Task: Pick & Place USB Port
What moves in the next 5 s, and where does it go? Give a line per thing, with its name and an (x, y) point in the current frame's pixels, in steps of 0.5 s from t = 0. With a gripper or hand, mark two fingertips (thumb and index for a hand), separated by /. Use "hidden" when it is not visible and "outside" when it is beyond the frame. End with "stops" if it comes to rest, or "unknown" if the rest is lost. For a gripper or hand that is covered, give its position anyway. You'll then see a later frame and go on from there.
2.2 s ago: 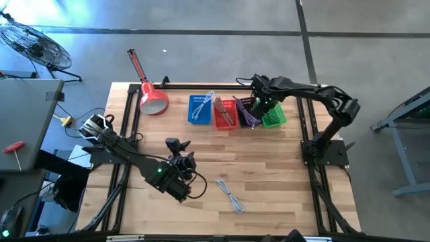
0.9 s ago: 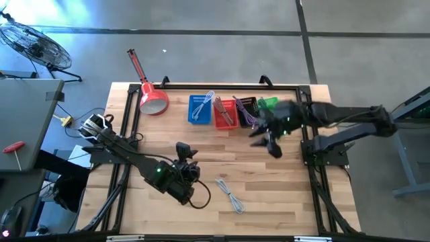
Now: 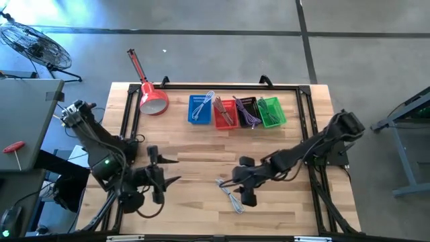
light blue coiled USB cable: (230, 196) (230, 196) (230, 196) (230, 196) (230, 196) (230, 196) (230, 196) (230, 196) (230, 196) hidden (216, 190)
robot's left gripper: (180, 161)/(181, 175) (183, 167)/(184, 180) (184, 169)/(185, 182) (184, 169)/(185, 182) (184, 169)/(185, 182) (184, 171)/(185, 184) (184, 171)/(185, 184) (184, 171)/(185, 184) (184, 173)/(185, 186) (185, 172)/(186, 185) (189, 176)/(189, 190)
robot's right gripper: (234, 192)/(234, 183) (233, 196)/(234, 189) (228, 202)/(230, 195) (227, 204)/(227, 197) (231, 204)/(232, 197) (233, 202)/(234, 196) (233, 202)/(234, 196) (232, 202)/(234, 197) (233, 199)/(234, 196) (227, 192)/(227, 192) (221, 183)/(221, 183)

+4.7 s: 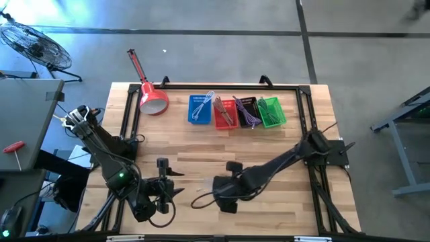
light blue coiled USB cable: (218, 190) (214, 190) (212, 198) (210, 205) (206, 201) (205, 195) (201, 157) (199, 131) (201, 121) (202, 111) (202, 108)
robot's left gripper: (185, 175)/(185, 188) (196, 183)/(196, 197) (212, 186)/(209, 202) (212, 202)/(205, 217) (214, 196)/(208, 211) (214, 192)/(214, 193) (207, 156)/(207, 156) (203, 118)/(203, 118) (196, 98)/(196, 98) (199, 100)/(199, 100) (199, 102)/(199, 102)
robot's right gripper: (224, 188)/(224, 187) (221, 184)/(221, 184) (216, 197)/(216, 197) (216, 197)/(216, 197) (212, 194)/(212, 194) (214, 193)/(213, 193) (222, 197)/(220, 187) (235, 181)/(236, 172) (245, 166)/(247, 159) (245, 160)/(247, 154) (245, 160)/(247, 154)

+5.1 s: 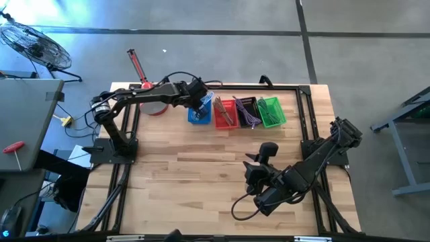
robot's left gripper: (199, 102)/(199, 102) (201, 106)/(201, 106) (199, 107)/(202, 111) (193, 106)/(195, 110) (140, 92)/(141, 94) (143, 112)/(143, 113) (160, 133)/(160, 133) (169, 144)/(169, 144) stops
robot's right gripper: (244, 160)/(247, 154) (244, 160)/(246, 153) (244, 160)/(246, 153) (255, 131)/(258, 124) (294, 104)/(295, 104) (290, 121)/(290, 121) (276, 135)/(276, 135) (268, 143)/(268, 143) (267, 142)/(267, 142) (267, 137)/(267, 137) (266, 134)/(266, 134)

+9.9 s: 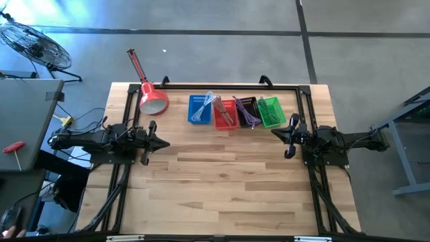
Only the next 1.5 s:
human hand: (1, 234)/(14, 227) (3, 227)/(17, 223) (4, 220)/(20, 219) (6, 214)/(24, 216)

